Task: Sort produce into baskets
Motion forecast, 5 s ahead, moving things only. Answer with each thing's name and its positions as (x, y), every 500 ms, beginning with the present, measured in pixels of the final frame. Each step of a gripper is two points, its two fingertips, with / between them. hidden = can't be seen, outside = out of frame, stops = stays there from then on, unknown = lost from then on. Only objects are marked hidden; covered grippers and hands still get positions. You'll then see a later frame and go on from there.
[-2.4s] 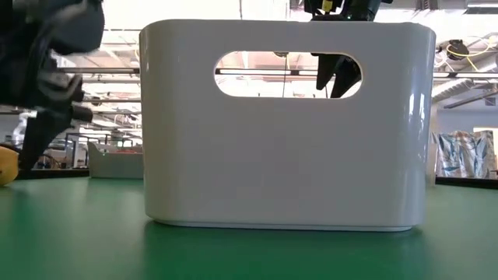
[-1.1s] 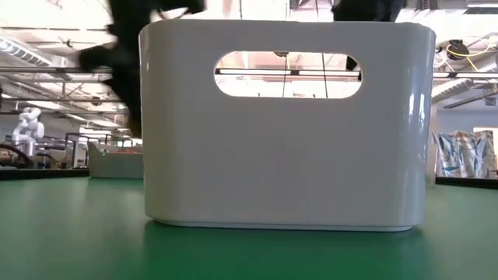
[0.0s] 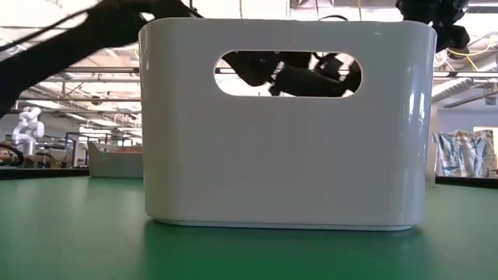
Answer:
left gripper: (300, 159)/(321, 154) (303, 170)/(330, 165) (300, 175)/(335, 170) (258, 112)/(284, 106) (217, 50)/(233, 43) (170, 23)/(181, 12) (141, 45)/(148, 28) (124, 68)/(129, 46) (125, 84)/(130, 59) (129, 93)/(134, 67) (131, 96)/(136, 71)
right gripper: (397, 78)/(412, 84) (397, 77)/(412, 83) (397, 76)/(412, 82) (388, 57)/(403, 67) (379, 37)/(393, 51) (345, 24)/(360, 38) (329, 14)/(337, 28) (338, 24)/(343, 40) (358, 47)/(356, 67) (368, 62)/(364, 84) (373, 72)/(373, 95)

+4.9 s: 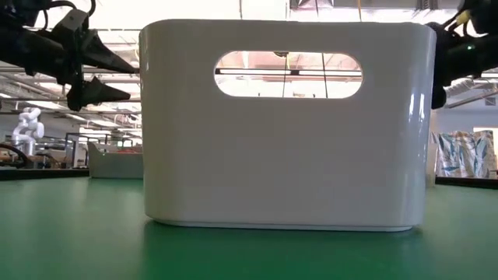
left gripper: (131, 96)/(136, 72) (132, 94)/(135, 68) (140, 81)/(136, 54) (142, 100)/(138, 81) (140, 106)/(144, 92) (138, 109)/(145, 96) stops
right gripper: (372, 70)/(372, 93) (375, 80)/(375, 103) (377, 87)/(377, 110) (377, 84)/(377, 106) (378, 82)/(378, 98) stops

